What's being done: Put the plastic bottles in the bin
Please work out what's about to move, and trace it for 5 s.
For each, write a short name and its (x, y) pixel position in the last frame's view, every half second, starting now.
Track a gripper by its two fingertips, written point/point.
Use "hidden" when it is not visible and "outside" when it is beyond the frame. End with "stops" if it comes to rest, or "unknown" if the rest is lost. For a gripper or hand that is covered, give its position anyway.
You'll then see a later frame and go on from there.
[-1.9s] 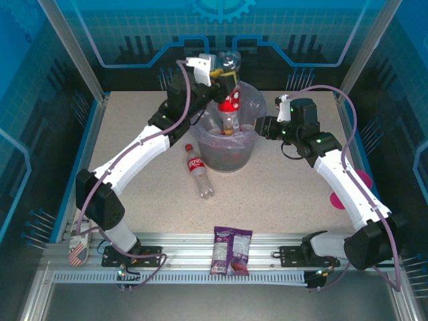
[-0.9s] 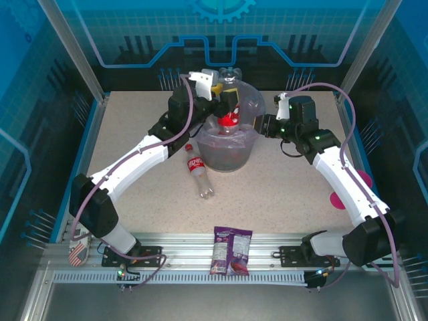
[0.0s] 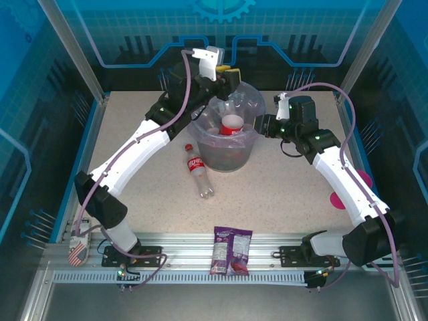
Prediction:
clear bottle with yellow cap: (229, 122) (228, 123) (227, 124) (225, 123) (221, 122) stops
clear cola bottle with red cap: (199, 172) (199, 172) (198, 172) (197, 172) (194, 173) (193, 173) (194, 173) (190, 171) (180, 164) (168, 144) (157, 75)
red paper cup: (231, 125) (228, 130) (225, 133) (223, 133) (218, 132) stops
robot's left gripper: (230, 69)/(238, 72) (227, 97)/(231, 98) (225, 98)/(229, 99) (215, 94)/(228, 97) (195, 86)/(213, 88) (154, 141)/(173, 133) (177, 168)/(193, 156) (182, 172)/(194, 159) (184, 170)/(192, 161) (152, 140)/(160, 130) (141, 64)/(150, 56)
robot's right gripper: (256, 122)/(263, 123) (255, 121)/(262, 122) (255, 121)/(262, 122) (252, 121)/(261, 122) (245, 124)/(253, 125) (241, 125)/(255, 125) (240, 124)/(257, 125) (242, 125)/(259, 126) stops

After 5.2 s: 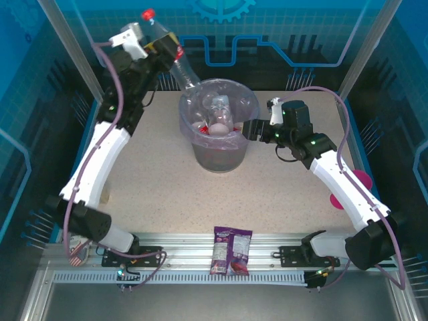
clear bottle with yellow cap: (220, 122) (220, 122) (221, 122) (228, 120) (235, 118) (241, 116) stops
clear cola bottle with red cap: (175, 54) (207, 61) (209, 84) (213, 92) (216, 101) (219, 107) stops
red paper cup: (217, 132) (217, 132) (219, 132) (224, 129) (230, 126) (235, 124) stops
robot's left gripper: (160, 41)/(171, 36) (201, 40)/(216, 44) (210, 66)/(222, 73) (217, 72)/(228, 80) (221, 86)/(235, 99) (216, 81)/(233, 95) (217, 78)/(233, 85) (163, 85)/(181, 82) (179, 103)/(194, 100) (170, 90)/(189, 88) (135, 128)/(160, 125)
robot's right gripper: (245, 127)/(261, 128) (245, 127)/(262, 128) (246, 126)/(263, 127) (246, 126)/(263, 128) (246, 126)/(263, 127) (246, 126)/(263, 127) (263, 107)/(278, 108) (250, 93)/(261, 94) (239, 87)/(250, 88) (243, 92)/(259, 91) (278, 124)/(301, 127)

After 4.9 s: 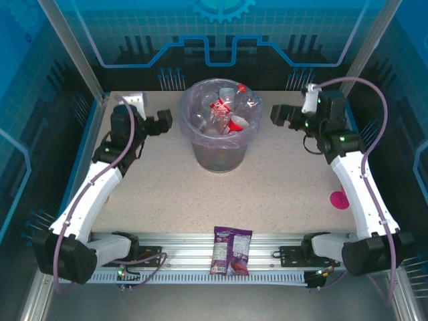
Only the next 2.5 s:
robot's left gripper: (140, 114)/(166, 112) (127, 155)/(151, 150) (133, 149)/(156, 146) (139, 149)/(161, 148) stops
robot's right gripper: (274, 110)/(298, 112) (284, 156)/(308, 159) (284, 154)/(307, 154) (279, 151)/(302, 149) stops

